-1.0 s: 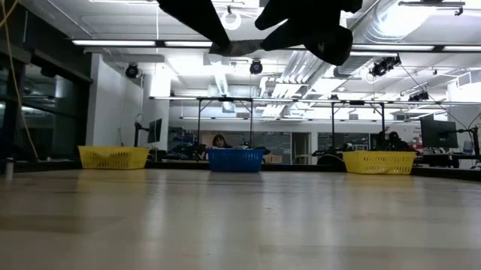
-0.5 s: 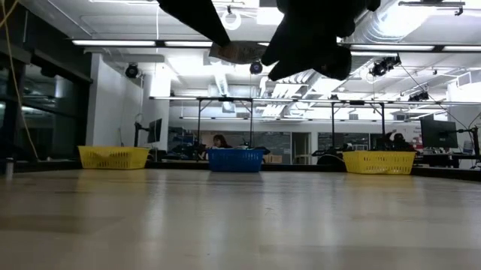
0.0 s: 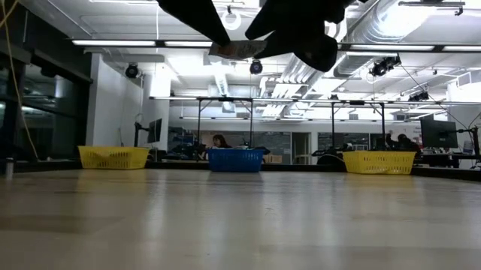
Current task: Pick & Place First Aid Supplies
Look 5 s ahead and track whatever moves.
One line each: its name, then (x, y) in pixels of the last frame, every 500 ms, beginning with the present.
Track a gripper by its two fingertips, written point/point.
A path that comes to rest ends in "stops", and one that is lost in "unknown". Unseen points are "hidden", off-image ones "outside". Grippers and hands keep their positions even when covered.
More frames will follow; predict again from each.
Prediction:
flat bandage packet: (238, 49) (238, 51) (238, 51) (269, 65) (299, 79) (326, 94) (340, 113) (354, 132) (363, 143) hidden hidden
robot's left gripper: (228, 24)/(228, 24) (228, 23)/(228, 23) (228, 24)/(228, 24) (200, 5)/(202, 3) (101, 27)/(105, 25) (102, 56)/(107, 50) (125, 75)/(123, 66) (133, 84)/(130, 78) (124, 83)/(123, 81) (122, 59)/(122, 59) (123, 55)/(123, 55)
robot's right gripper: (249, 37)/(254, 53) (247, 47)/(250, 58) (249, 53)/(249, 53) (278, 67)/(278, 67) (320, 74)/(320, 74) (334, 92)/(334, 92) (339, 110)/(339, 110) (357, 133)/(357, 133) (369, 140)/(369, 140) (366, 143)/(375, 142) (329, 95)/(338, 95)

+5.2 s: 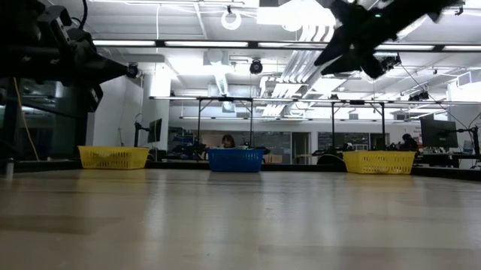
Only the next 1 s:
robot's right gripper: (314, 68)/(321, 76) (338, 69)/(340, 81) (348, 77)/(350, 88)

